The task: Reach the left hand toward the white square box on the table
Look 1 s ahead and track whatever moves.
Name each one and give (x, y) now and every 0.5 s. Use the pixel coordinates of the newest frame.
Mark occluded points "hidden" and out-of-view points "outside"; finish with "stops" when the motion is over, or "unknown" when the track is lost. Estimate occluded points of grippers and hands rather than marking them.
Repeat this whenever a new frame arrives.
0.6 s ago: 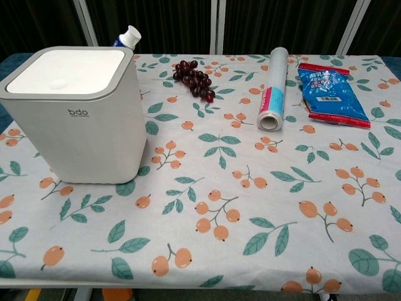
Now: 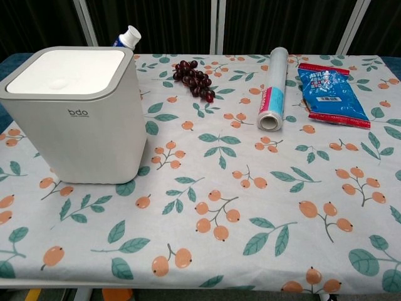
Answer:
white square bin lid: (66, 72) (66, 72) (63, 57)

